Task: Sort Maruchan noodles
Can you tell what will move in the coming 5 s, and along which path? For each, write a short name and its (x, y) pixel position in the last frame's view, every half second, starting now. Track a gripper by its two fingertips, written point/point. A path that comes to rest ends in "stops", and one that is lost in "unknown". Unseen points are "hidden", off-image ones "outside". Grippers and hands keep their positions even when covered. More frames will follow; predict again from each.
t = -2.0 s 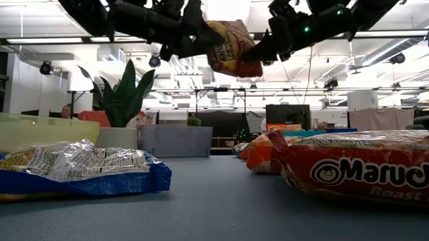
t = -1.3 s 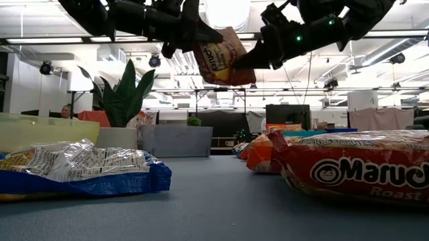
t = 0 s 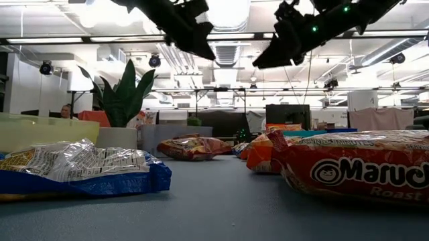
red and yellow Maruchan noodle packet: (194, 148) (194, 148) (194, 148) (202, 148) (203, 148) (204, 148) (206, 149) (206, 149) (207, 149) stops
robot's left gripper: (210, 58)/(213, 59) (188, 104)/(189, 104) (180, 118)/(181, 118) (180, 118)/(180, 118) (184, 128)/(185, 128) (183, 131)/(184, 131) (182, 152)/(184, 153) (169, 163)/(170, 164) (185, 142)/(185, 143) (184, 162)/(185, 163) (181, 164)/(183, 166)
robot's right gripper: (253, 66)/(258, 68) (233, 92)/(239, 100) (205, 128)/(212, 134) (217, 147)/(223, 151) (214, 128)/(222, 135) (210, 131)/(220, 141) (210, 132)/(221, 141) (205, 128)/(215, 139) (210, 131)/(220, 141) (212, 135)/(222, 145) (212, 135)/(222, 145)

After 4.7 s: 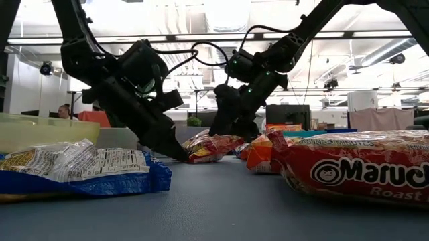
red and yellow Maruchan noodle packet: (209, 147) (209, 147) (210, 147) (210, 147) (210, 147) (210, 147) (211, 146) (212, 145) (209, 139) (204, 140) (199, 142)
robot's left gripper: (182, 163)/(184, 164) (181, 164)/(183, 166) (183, 163)/(184, 164) (183, 162)/(185, 163) (184, 161)/(186, 162) (185, 157)/(186, 158) (186, 155)/(188, 156) (187, 155)/(188, 156) (188, 139)/(189, 139) (186, 102)/(190, 99) (186, 118)/(193, 117)
robot's right gripper: (211, 135)/(222, 145) (211, 136)/(222, 146) (205, 132)/(215, 145) (200, 138)/(210, 151) (200, 137)/(207, 146) (200, 136)/(207, 146) (200, 136)/(207, 146) (201, 137)/(205, 142) (202, 129)/(204, 132) (202, 128)/(203, 130) (197, 128)/(197, 128)

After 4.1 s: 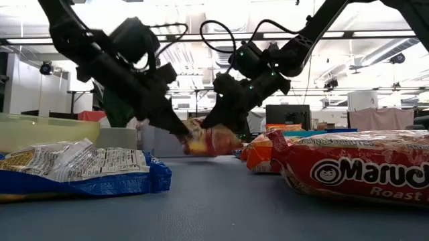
red and yellow Maruchan noodle packet: (208, 138) (203, 140) (198, 142) (193, 145) (193, 143) (197, 130) (206, 112) (206, 91) (198, 73) (188, 77) (179, 76)
robot's left gripper: (185, 132)/(187, 132) (185, 102)/(190, 100) (186, 123)/(192, 122) (189, 138)/(193, 136) (191, 135)/(192, 134) (196, 112)/(197, 111) (204, 98)/(204, 97) (210, 75)/(211, 74) (202, 58)/(202, 59) (186, 64)/(187, 65) (181, 62)/(182, 63)
robot's right gripper: (202, 127)/(204, 131) (201, 127)/(201, 129) (196, 126)/(196, 127) (195, 122)/(195, 122) (198, 102)/(198, 103) (227, 79)/(227, 80) (240, 69)/(240, 71) (241, 69)/(241, 70) (246, 58)/(246, 59) (249, 60)/(250, 61) (252, 67)/(253, 67)

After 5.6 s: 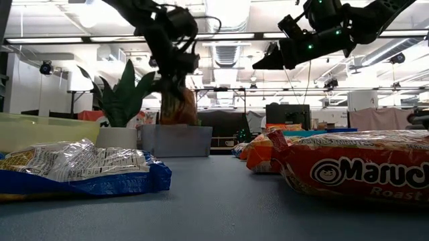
red and yellow Maruchan noodle packet: (178, 108) (179, 112) (181, 117) (182, 123) (184, 130) (186, 134) (182, 138) (178, 142) stops
robot's left gripper: (184, 97)/(183, 98) (183, 102)/(181, 104) (186, 105)/(185, 107) (189, 110)/(188, 111) (189, 125)/(188, 126) (195, 121)/(193, 125) (201, 107)/(200, 110) (204, 95)/(201, 91) (189, 95)/(184, 90) (187, 81)/(183, 74) (185, 95)/(178, 91)
robot's right gripper: (252, 67)/(253, 67) (252, 67)/(253, 67) (252, 67)/(253, 67) (252, 67)/(253, 67) (252, 67)/(253, 67) (253, 69)/(254, 69) (253, 69)/(254, 69) (253, 69)/(254, 69) (253, 70)/(254, 71) (255, 69)/(255, 73) (263, 31)/(261, 41)

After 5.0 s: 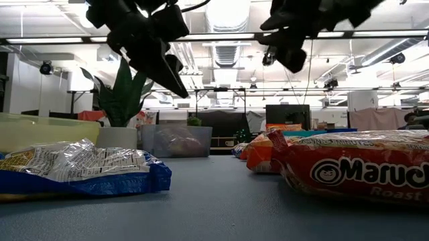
blue and white noodle packet: (76, 171) (76, 171) (76, 171) (76, 171) (76, 171) (85, 169) (144, 163) (161, 161) stops
robot's left gripper: (185, 95)/(178, 91) (187, 89)/(176, 83) (184, 92)/(173, 86) (150, 103)/(134, 89) (141, 146)/(133, 137) (142, 162)/(137, 157) (165, 153)/(165, 153) (188, 103)/(187, 102) (148, 109)/(146, 109) (135, 127)/(133, 126) (133, 141)/(131, 141)
robot's right gripper: (263, 31)/(261, 41) (324, 68)/(326, 77) (319, 98)/(322, 104) (300, 91)/(303, 96) (297, 87)/(297, 92) (307, 106)/(307, 110) (286, 100)/(286, 104) (270, 80)/(270, 84) (256, 67)/(256, 72) (215, 101)/(217, 105) (205, 131)/(213, 138)

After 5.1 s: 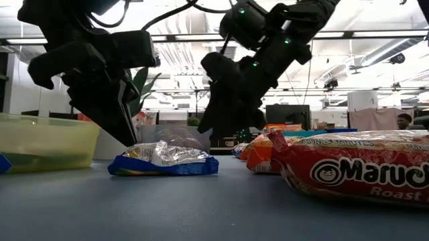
blue and white noodle packet: (163, 161) (162, 156) (160, 153) (164, 144) (170, 131) (177, 117) (168, 88) (151, 59) (141, 48) (123, 49) (91, 78)
robot's left gripper: (132, 143)/(130, 143) (133, 151)/(132, 151) (124, 164)/(123, 165) (128, 160)/(127, 161) (131, 132)/(130, 131) (130, 74)/(128, 72) outside outside outside outside outside
robot's right gripper: (201, 133)/(211, 140) (193, 139)/(210, 151) (175, 142)/(192, 164) (163, 131)/(174, 155) (168, 127)/(173, 139) (174, 100)/(177, 111) (170, 78)/(171, 87) (150, 41)/(151, 49) (142, 39)/(146, 46) (124, 41)/(130, 46) (97, 65)/(107, 67)

